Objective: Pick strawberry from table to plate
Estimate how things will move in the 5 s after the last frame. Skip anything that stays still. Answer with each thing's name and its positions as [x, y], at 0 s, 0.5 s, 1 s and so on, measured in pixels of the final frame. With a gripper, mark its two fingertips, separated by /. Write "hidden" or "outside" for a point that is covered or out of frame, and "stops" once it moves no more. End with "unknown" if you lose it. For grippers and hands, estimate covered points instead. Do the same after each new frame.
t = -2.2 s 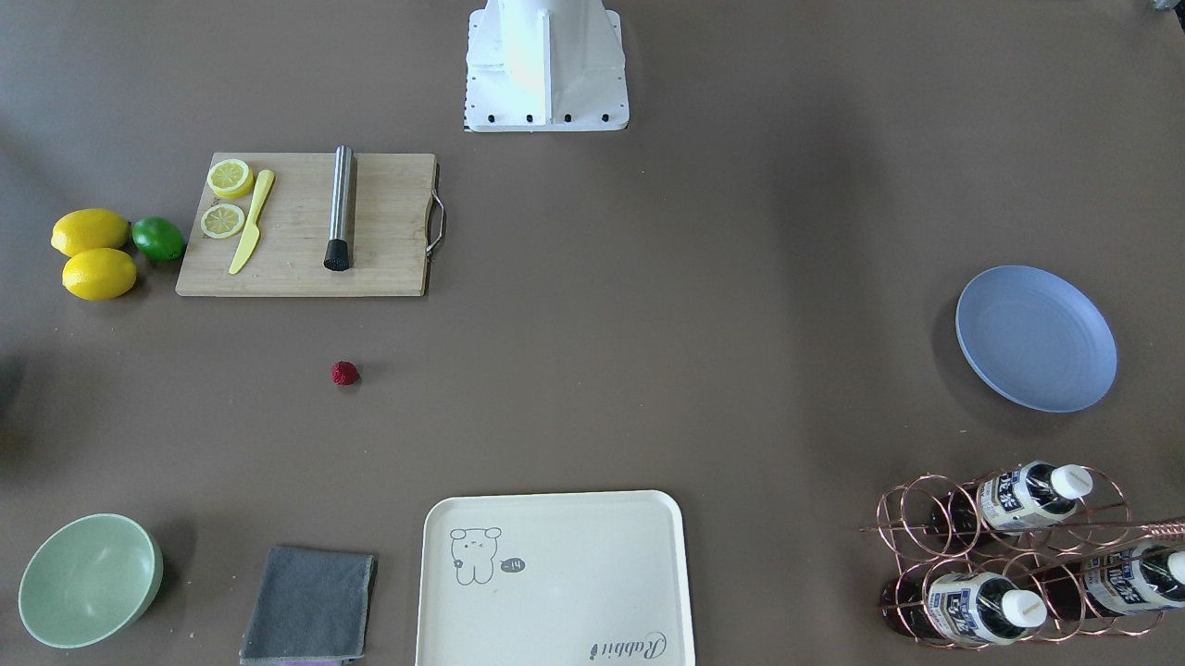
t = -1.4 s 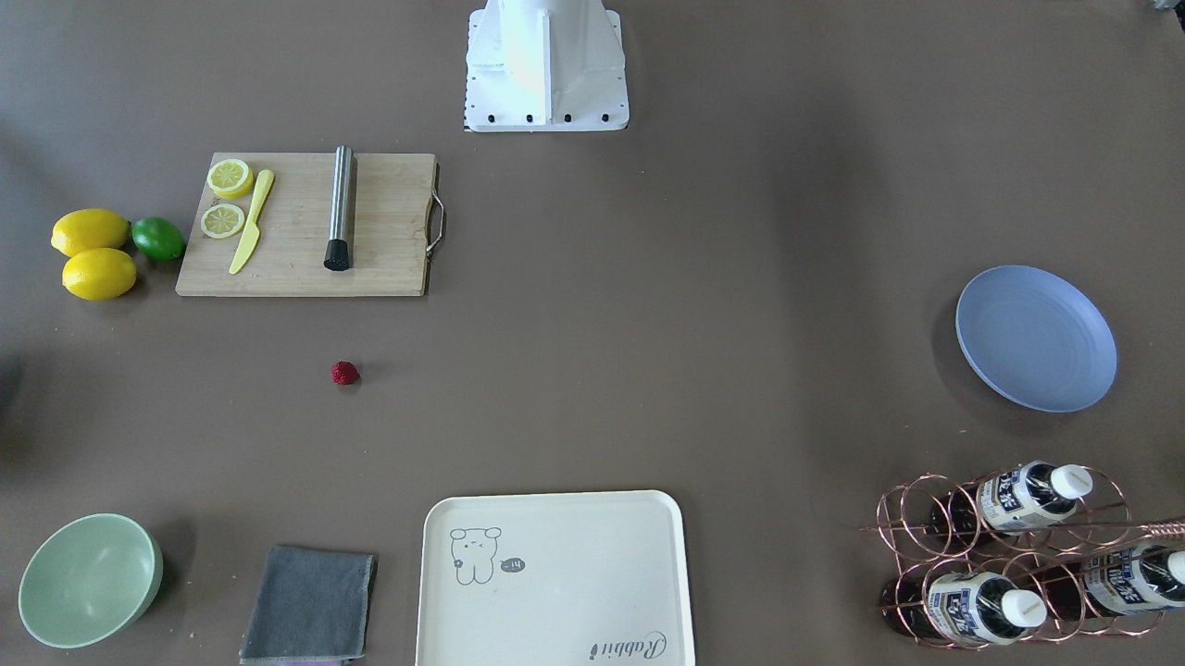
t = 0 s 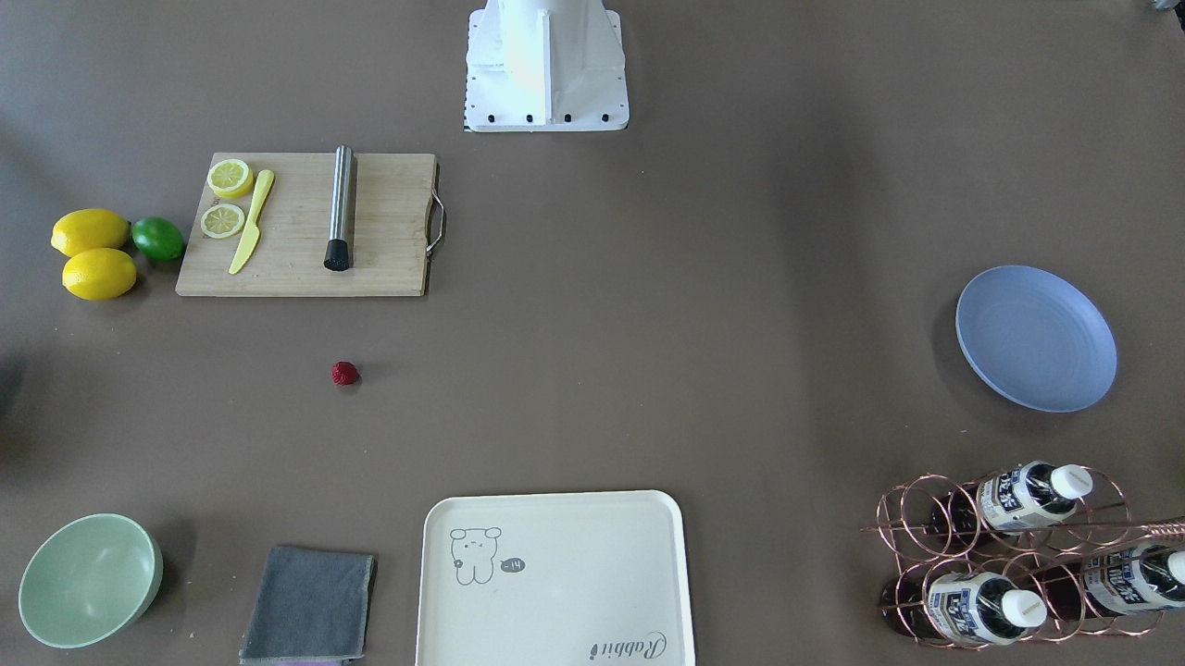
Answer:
robot's left gripper: outside outside outside outside outside outside outside outside outside outside/[1180, 279] [1171, 327]/[1113, 312]

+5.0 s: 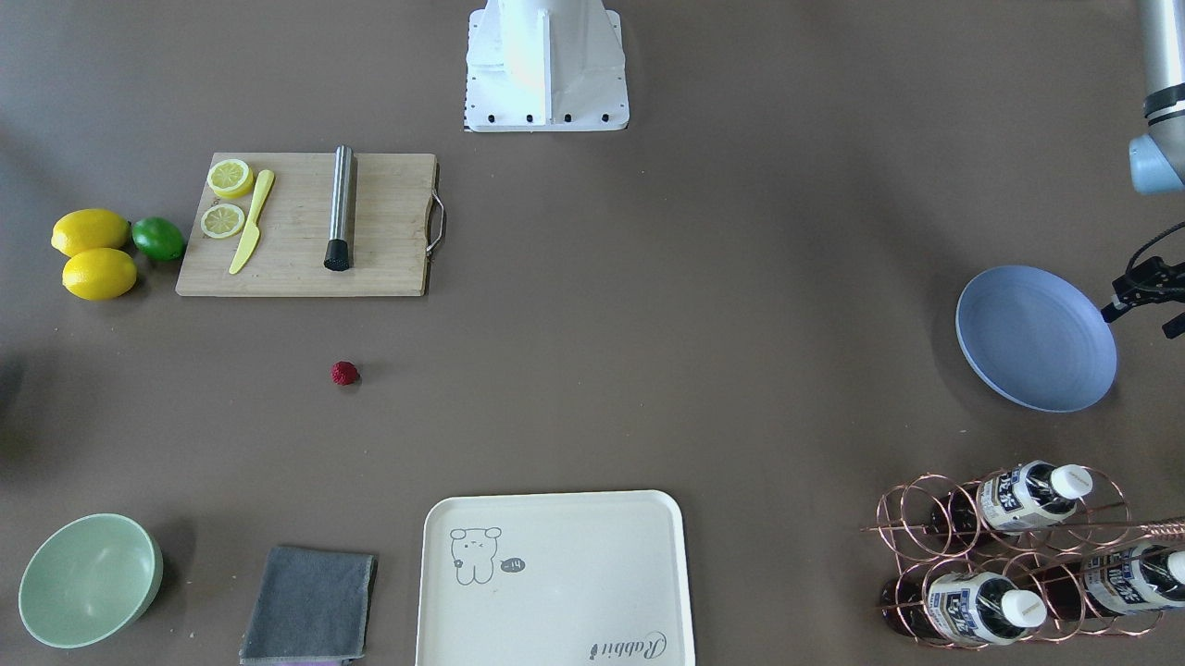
blue plate: [1037, 339] [1037, 339] [1037, 339] [1037, 339] [1036, 333] [1021, 326] [968, 316] [891, 306] [764, 296] [637, 286] [569, 287]
robot's left gripper: [1170, 327]/[1112, 312] [1143, 330]/[1087, 315] [1131, 329]/[1076, 315] [1111, 329]/[1085, 322] [1101, 328]/[1097, 327] [1135, 331]/[1132, 330] [1121, 309]/[1118, 308] [976, 295]/[973, 294] [798, 281]/[796, 281] [684, 267]/[682, 267] [636, 275]/[634, 275]
robot's right gripper: outside outside outside outside outside outside outside outside [114, 362]/[30, 376] [230, 364]/[152, 373] [310, 352]/[236, 359]

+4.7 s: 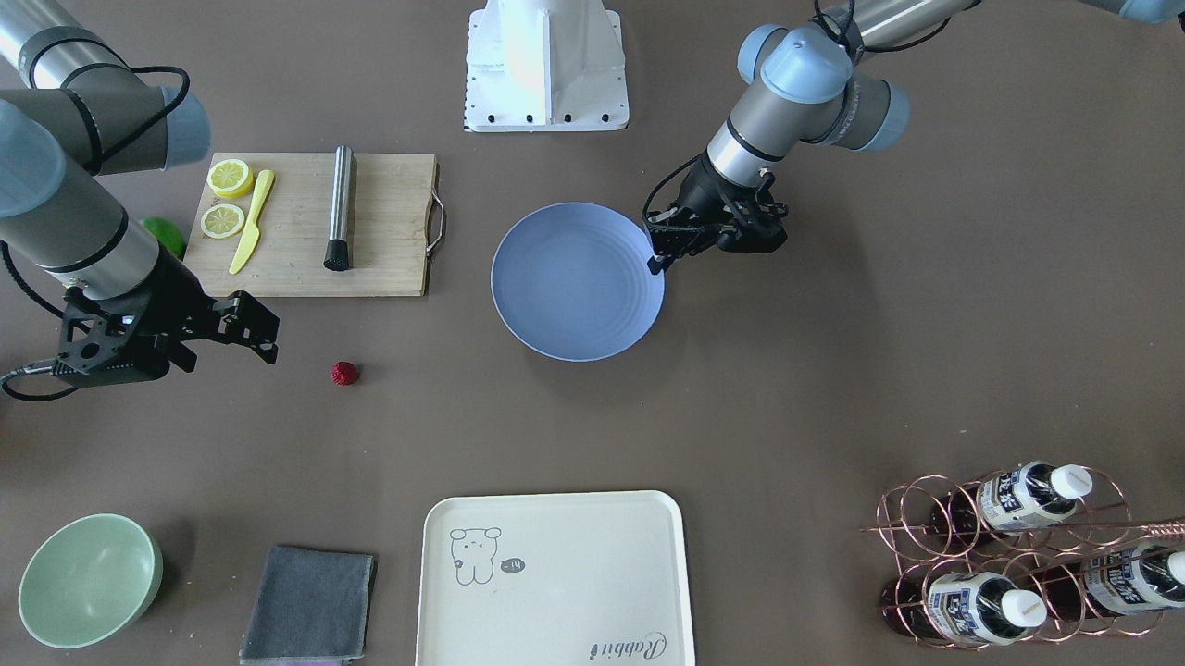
blue plate: [578, 281] [561, 293] [544, 304] stops
red strawberry: [344, 374] [344, 374] [344, 374] [344, 374] [345, 374] [348, 375] [351, 377] [384, 364] [439, 341] [493, 319] [514, 312]
robot's left gripper: [658, 268]/[656, 268] [625, 282]/[622, 282] [623, 286]/[618, 286] [653, 288]/[608, 287] [663, 289]/[609, 288] [665, 292]/[612, 292] [668, 295]/[614, 295] [715, 319]/[657, 314] [871, 322]/[806, 307] [1030, 296]/[958, 277] [1112, 273]/[1040, 255]
robot's right gripper: [271, 358]/[196, 366] [321, 351]/[248, 357] [334, 349]/[262, 354] [361, 356]/[292, 363] [377, 368]/[311, 375] [376, 369]/[316, 375] [361, 375]/[338, 377] [390, 376]/[366, 379] [444, 354]/[420, 357] [505, 320]/[483, 323] [537, 303]/[514, 306]

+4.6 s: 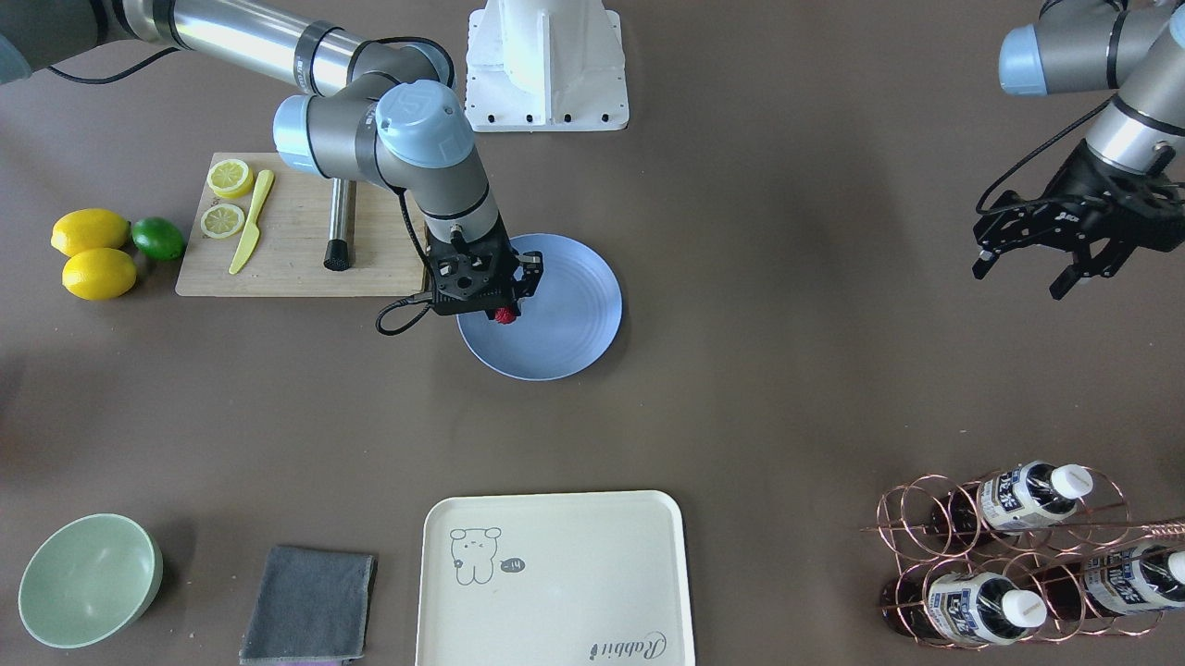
red strawberry: [504, 314] [516, 311] [529, 308] [539, 305] stops
robot's left gripper: [1051, 291]/[978, 272] [1123, 273]/[1050, 255] [1146, 276]/[1072, 259] [1148, 276]/[1075, 260] [1153, 275]/[1079, 258] outside/[1140, 247] outside outside outside outside outside
robot's right gripper: [515, 314]/[493, 317] [540, 301]/[518, 305] [552, 304]/[530, 308] [551, 306]/[527, 310] [568, 292]/[503, 302] [506, 287]/[433, 294] [289, 338]/[206, 352] [20, 329]/outside outside outside outside

